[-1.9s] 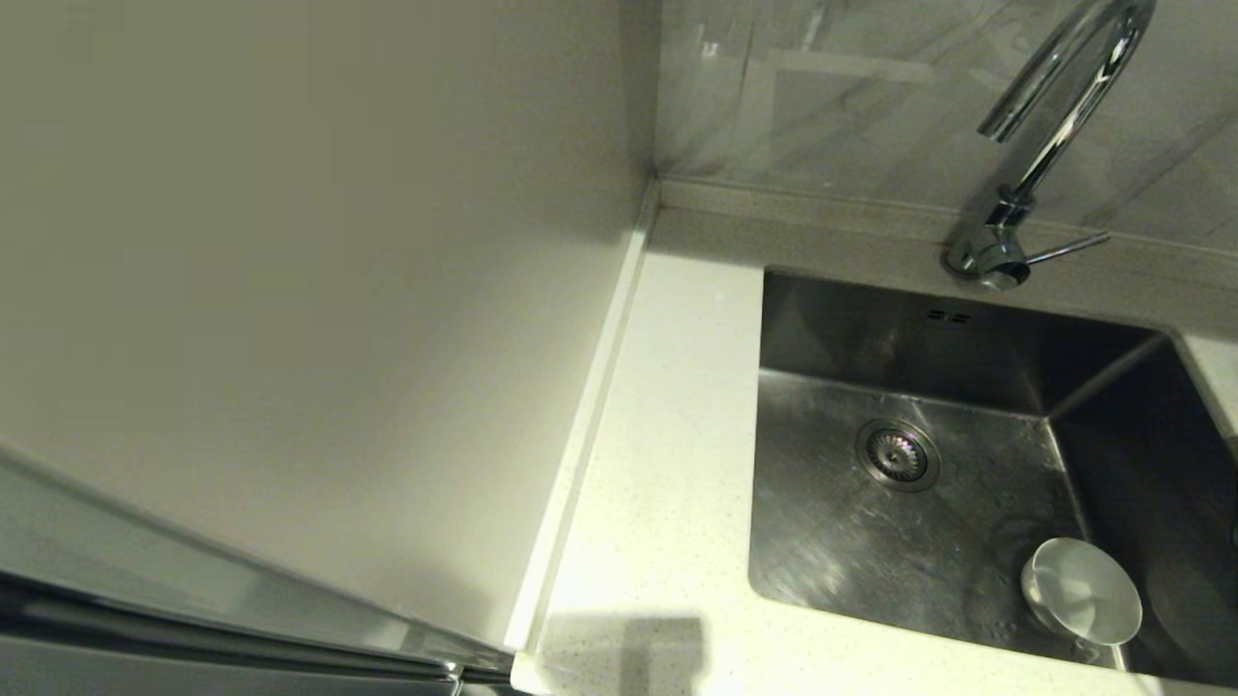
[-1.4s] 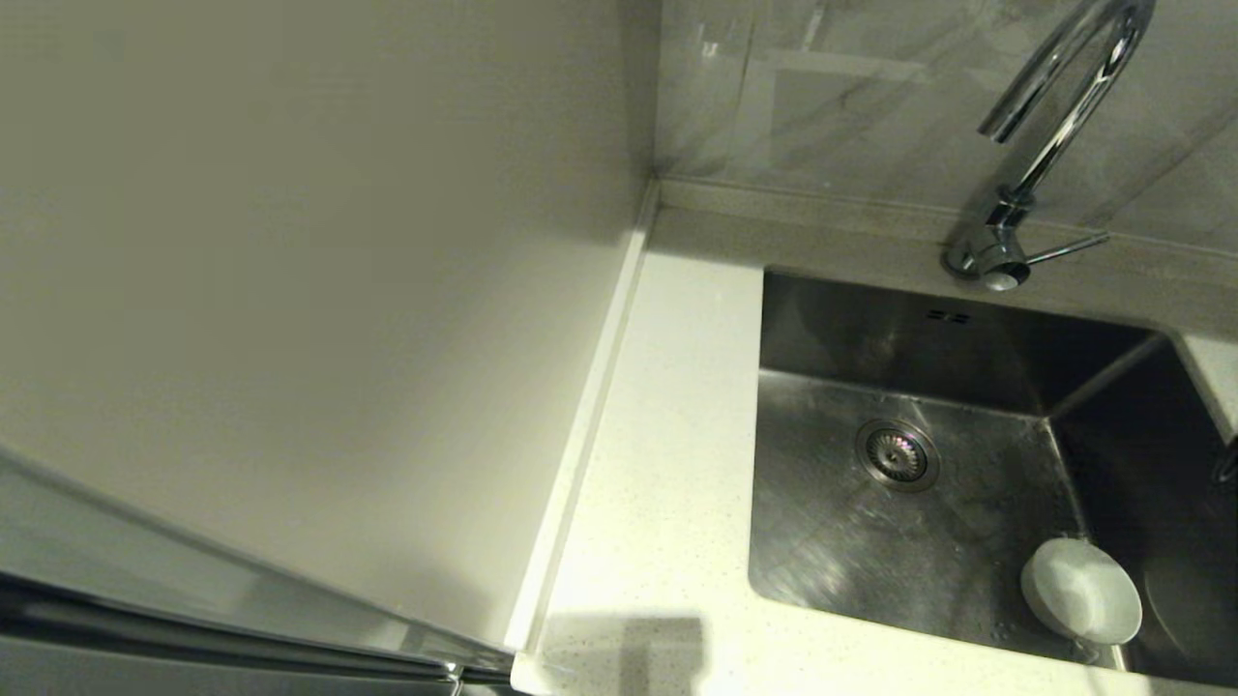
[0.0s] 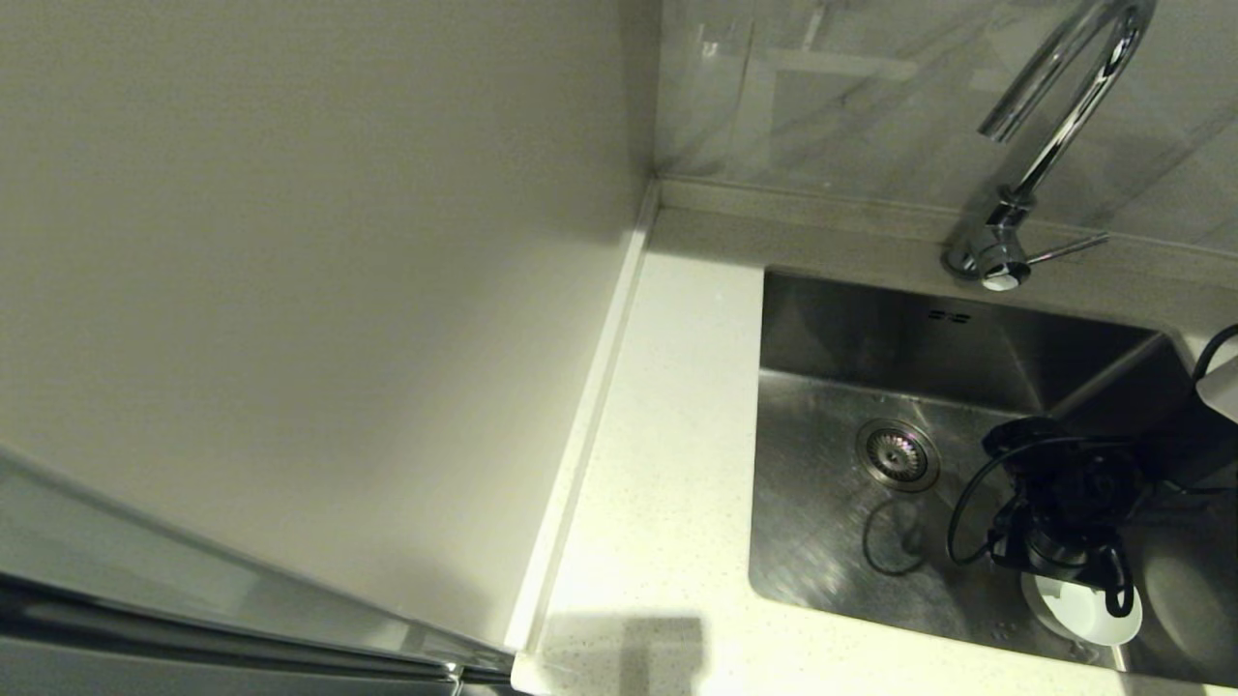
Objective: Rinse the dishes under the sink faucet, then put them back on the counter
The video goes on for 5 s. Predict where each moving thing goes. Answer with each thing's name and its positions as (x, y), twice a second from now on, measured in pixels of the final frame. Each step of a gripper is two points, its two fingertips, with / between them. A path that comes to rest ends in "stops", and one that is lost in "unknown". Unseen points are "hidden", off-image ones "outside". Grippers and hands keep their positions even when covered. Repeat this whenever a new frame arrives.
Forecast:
white bowl: (1081, 592) (1081, 592) (1128, 581) (1131, 481) hidden hidden hidden hidden hidden hidden hidden
robot's right gripper: (999, 558)/(1092, 580) (1020, 570)/(1074, 583) (1062, 561)/(1064, 562) (1036, 461)/(1039, 461) (1163, 354)/(1167, 354) outside outside outside outside outside/(958, 367) outside

